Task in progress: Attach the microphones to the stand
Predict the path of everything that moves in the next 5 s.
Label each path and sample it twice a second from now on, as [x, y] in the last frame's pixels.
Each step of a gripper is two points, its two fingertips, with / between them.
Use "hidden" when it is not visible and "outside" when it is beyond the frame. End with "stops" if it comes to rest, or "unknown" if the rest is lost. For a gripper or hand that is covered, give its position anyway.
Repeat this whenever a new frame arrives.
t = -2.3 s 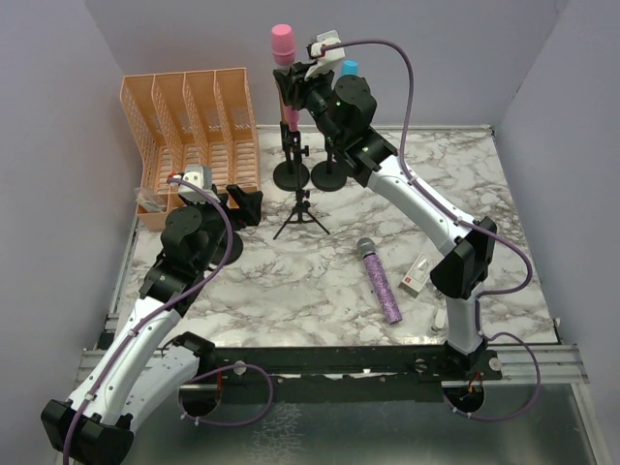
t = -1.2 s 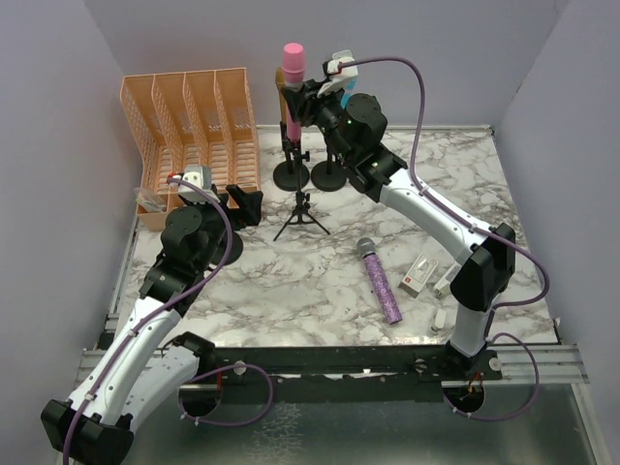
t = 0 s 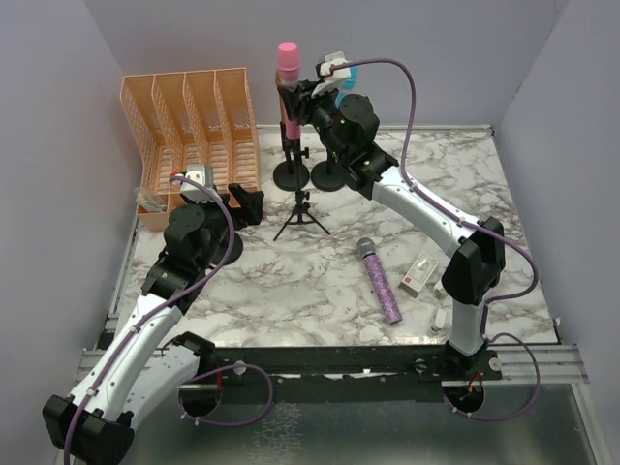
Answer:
black round-base microphone stand: [221, 231] [221, 231] [221, 231] [221, 231] [221, 231] [221, 231] [222, 232] [241, 240] [284, 252] [301, 256] [303, 255]
robot's left gripper: [230, 193]/[261, 191] [226, 183]/[258, 181] [214, 173]/[250, 169] [193, 178]/[230, 172] [200, 190]/[220, 188] [203, 186]/[226, 188] [219, 188]/[222, 189] [249, 199]/[252, 201] [302, 218]/[304, 220] [317, 219]/[320, 222] [312, 213]/[329, 228]
robot's right gripper: [280, 95]/[290, 91] [272, 104]/[292, 97] [279, 119]/[307, 108] [309, 147]/[337, 135] [324, 179]/[350, 170] [330, 189]/[357, 183] [330, 192]/[357, 186] [329, 207]/[353, 200] [314, 258]/[329, 241] [297, 270]/[308, 252] [293, 263]/[302, 249]

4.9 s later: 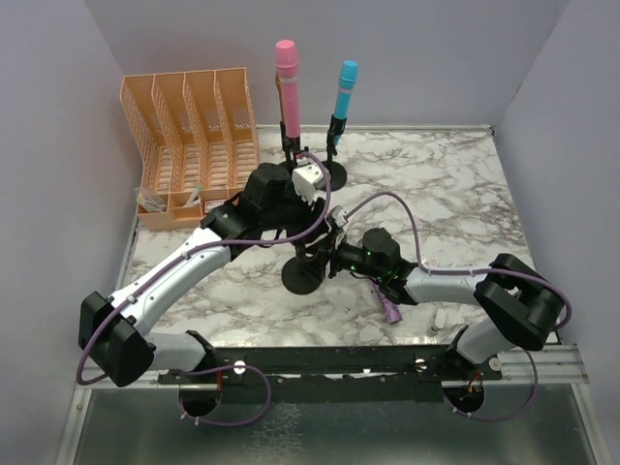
black round-base microphone stand: [303, 256] [302, 254] [307, 251] [312, 253] [316, 255] [314, 253] [304, 240] [302, 239] [310, 251] [315, 251] [313, 243]
robot's left gripper: [315, 216]/[329, 228] [277, 203]/[306, 216] [266, 226]/[297, 238] [302, 252]/[319, 264] [323, 262]/[324, 264] [323, 260]/[324, 262] [314, 243]/[316, 244] [312, 242]/[314, 243] [318, 256]/[319, 258] [325, 256]/[325, 258] [323, 245]/[324, 246]
robot's right gripper: [295, 264]/[303, 251] [298, 250]/[302, 246] [306, 239]/[311, 237] [312, 241]/[316, 239] [313, 241]/[316, 239] [312, 239]/[317, 231] [308, 219]/[321, 211] [296, 225]/[306, 218] [310, 231]/[312, 228] [320, 237]/[321, 226] [309, 217]/[324, 209]

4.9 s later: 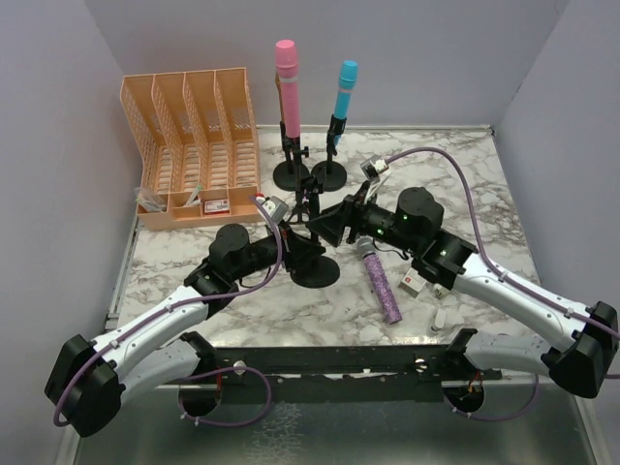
black round-base microphone stand: [314, 243] [312, 241] [316, 253] [312, 248] [310, 241] [310, 244] [312, 246] [312, 250] [312, 252] [316, 260] [320, 268]
robot's left gripper: [324, 246]/[325, 247] [321, 243]/[323, 245] [324, 258]/[325, 260] [320, 249]/[321, 250] [319, 245]/[321, 246] [320, 249]/[321, 251] [321, 251]/[322, 252] [320, 257]/[321, 258] [320, 259]/[321, 260] [321, 259]/[322, 260] [305, 239]/[320, 257]
robot's right gripper: [309, 220]/[322, 210] [307, 217]/[317, 213] [315, 231]/[316, 227] [325, 226]/[333, 209] [307, 218]/[321, 206] [322, 219]/[335, 208] [316, 225]/[328, 213] [302, 214]/[308, 209] [303, 186]/[306, 183] [301, 161]/[306, 159] [303, 194]/[306, 191]

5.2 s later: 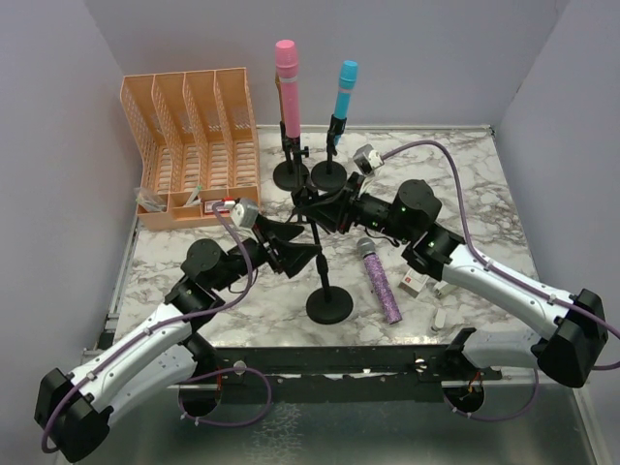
robot's left gripper: [305, 228]/[321, 245] [318, 232]/[323, 236] [325, 237]/[326, 237] [329, 241]/[330, 241] [330, 244]/[330, 245] [333, 240]/[333, 241] [334, 244]/[335, 245] [335, 244]/[335, 244] [336, 244]/[336, 245] [332, 233]/[332, 233] [327, 229]/[328, 229]
robot's right gripper: [302, 206]/[305, 202] [300, 208]/[302, 204] [307, 223]/[318, 209] [322, 261]/[333, 249] [308, 261]/[317, 249] [319, 258]/[327, 246] [325, 265]/[333, 252] [313, 264]/[320, 252] [320, 271]/[325, 258] [324, 279]/[327, 266] [335, 273]/[337, 259]

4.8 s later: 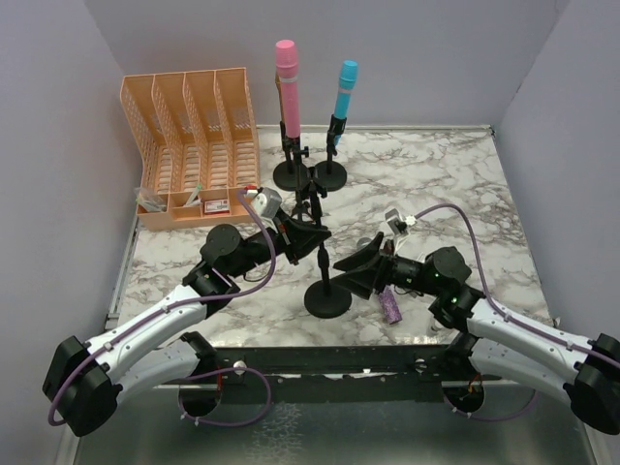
black round-base microphone stand: [323, 264] [323, 270] [324, 273] [328, 266] [330, 262] [330, 259] [326, 257] [330, 257] [323, 237] [329, 254] [322, 246]
robot's left gripper: [329, 228]/[329, 229] [332, 237]/[332, 238] [333, 240]/[333, 241] [313, 246]/[327, 263] [325, 271]/[333, 282] [339, 278]/[340, 280] [337, 280]/[337, 283] [341, 278]/[341, 281] [335, 256]/[336, 258] [339, 275]/[339, 277] [337, 266]/[338, 268]
robot's right gripper: [331, 277]/[334, 265] [325, 270]/[332, 258] [314, 264]/[315, 262] [323, 250]/[325, 247] [324, 249]/[327, 246] [323, 247]/[324, 244] [319, 257]/[320, 244] [327, 265]/[324, 252] [345, 260]/[343, 249] [332, 250]/[335, 238] [318, 233]/[318, 231]

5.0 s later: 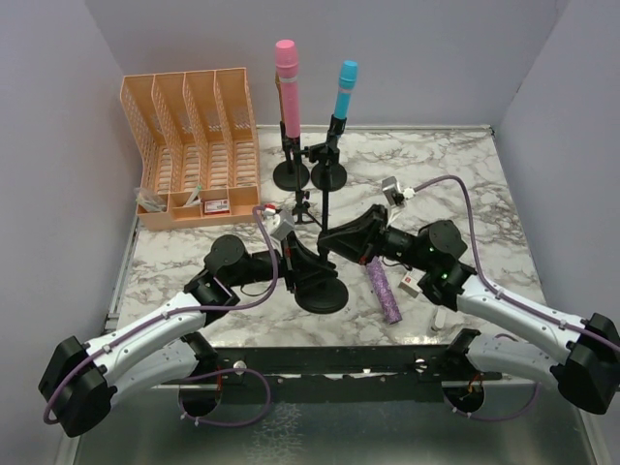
black round-base microphone stand: [323, 247] [317, 233] [322, 232] [335, 240] [338, 245] [337, 233] [330, 215] [327, 208] [336, 232] [339, 238] [333, 210]
robot's left gripper: [338, 269]/[338, 272] [322, 240]/[324, 242] [327, 249]/[329, 251] [341, 259]/[342, 262] [344, 263]/[345, 266] [344, 254]/[345, 257] [339, 234]/[340, 237] [328, 222]/[330, 224] [343, 255]/[344, 258] [345, 262]/[345, 266] [328, 220]/[330, 223]
robot's right gripper: [319, 236]/[319, 235] [312, 211]/[315, 209] [322, 215]/[332, 199] [323, 241]/[321, 231] [336, 247]/[333, 237] [336, 234]/[336, 228] [327, 213]/[329, 208] [327, 201]/[332, 199] [332, 223]/[339, 210] [334, 238]/[334, 236] [329, 201]/[331, 198]

